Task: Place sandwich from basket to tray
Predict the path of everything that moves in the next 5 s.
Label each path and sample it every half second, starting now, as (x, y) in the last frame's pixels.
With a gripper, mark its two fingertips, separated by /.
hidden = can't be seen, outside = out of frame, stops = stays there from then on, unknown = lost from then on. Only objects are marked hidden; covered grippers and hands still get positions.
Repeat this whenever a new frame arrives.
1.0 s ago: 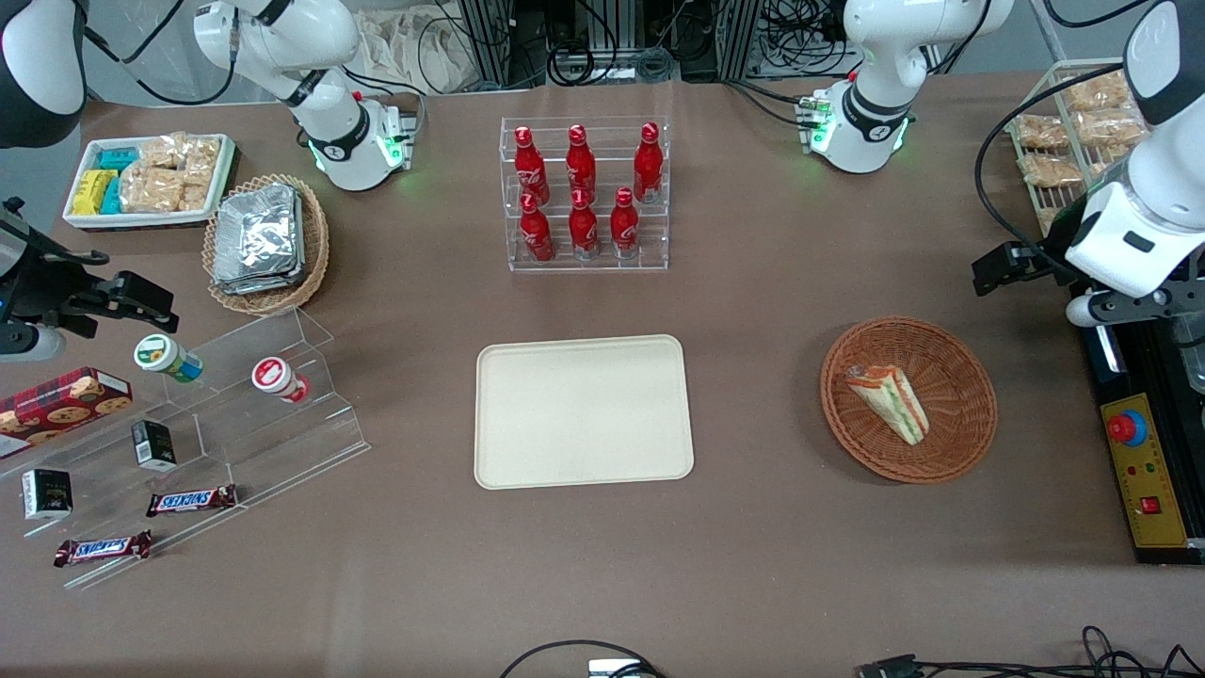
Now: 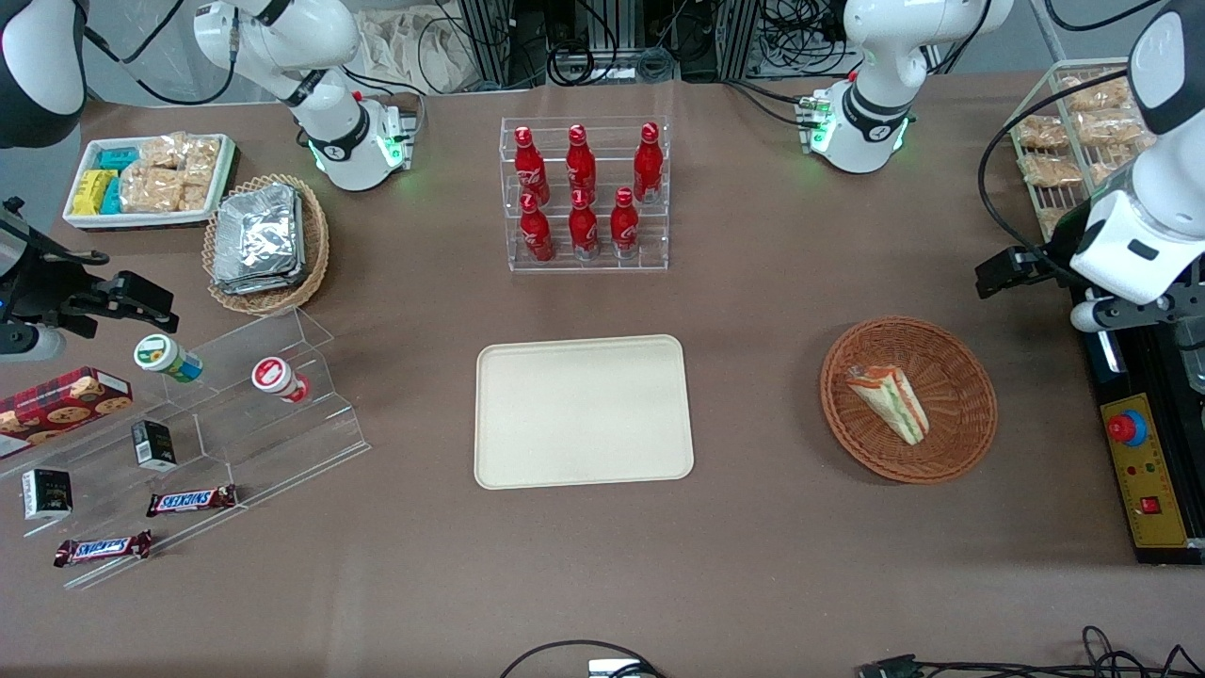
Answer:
wrapped triangular sandwich: (891, 401) (891, 401) (891, 401) (891, 401) (893, 398) (899, 386) (846, 390) (766, 398) (704, 399) hidden hidden
gripper: (983, 291)/(1054, 280) (950, 356)/(1011, 338) (895, 405)/(944, 380) (871, 416)/(914, 391) (870, 410)/(899, 392) (887, 394)/(897, 390) (860, 376)/(872, 377) (752, 389)/(763, 390) (695, 400)/(705, 401) (662, 405)/(671, 406) (657, 402)/(670, 404)

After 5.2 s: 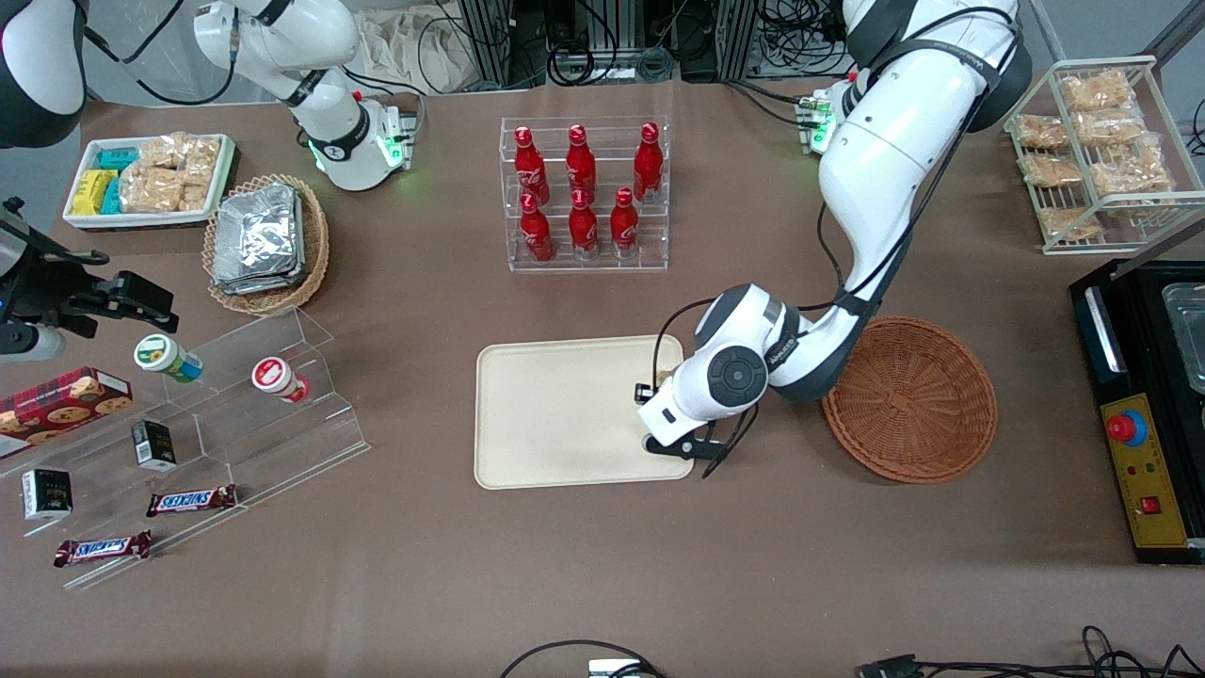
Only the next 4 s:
gripper: (650, 401)/(677, 404) (640, 405)/(689, 411) (692, 403)/(749, 406) (820, 358)/(887, 352) (912, 291)/(988, 287) (940, 275)/(1017, 274) (967, 265)/(1043, 267) stops

